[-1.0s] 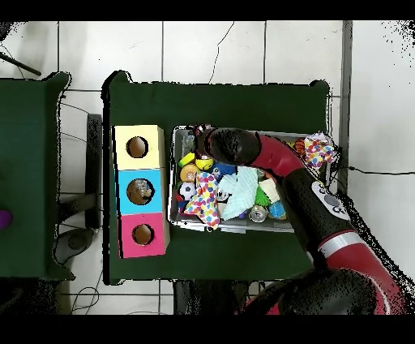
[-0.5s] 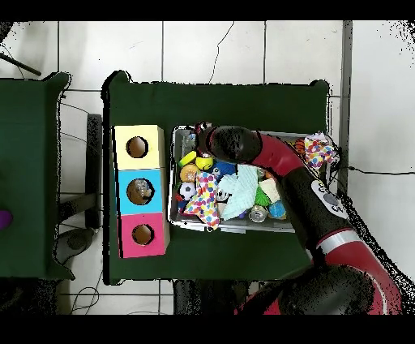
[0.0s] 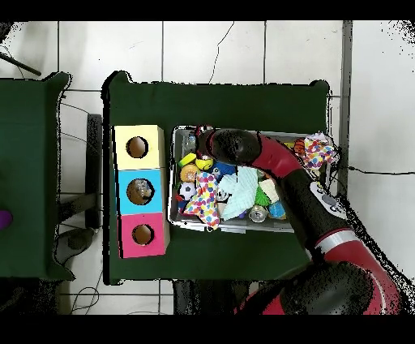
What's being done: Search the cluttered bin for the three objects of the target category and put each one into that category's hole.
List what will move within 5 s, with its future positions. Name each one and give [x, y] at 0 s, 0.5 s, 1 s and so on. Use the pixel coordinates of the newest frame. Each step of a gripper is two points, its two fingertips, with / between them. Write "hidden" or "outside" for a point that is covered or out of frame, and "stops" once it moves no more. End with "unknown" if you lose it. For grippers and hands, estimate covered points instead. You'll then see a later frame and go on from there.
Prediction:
gripper: [190, 146]/[189, 134] [190, 150]/[189, 137] [193, 149]/[192, 137] [194, 149]/[193, 136] [197, 145]/[196, 133] [195, 142]/[193, 130] [194, 140]/[193, 128] [194, 140]/[193, 128] [195, 141]/[194, 128] [197, 142]/[197, 130] [199, 143]/[198, 130]

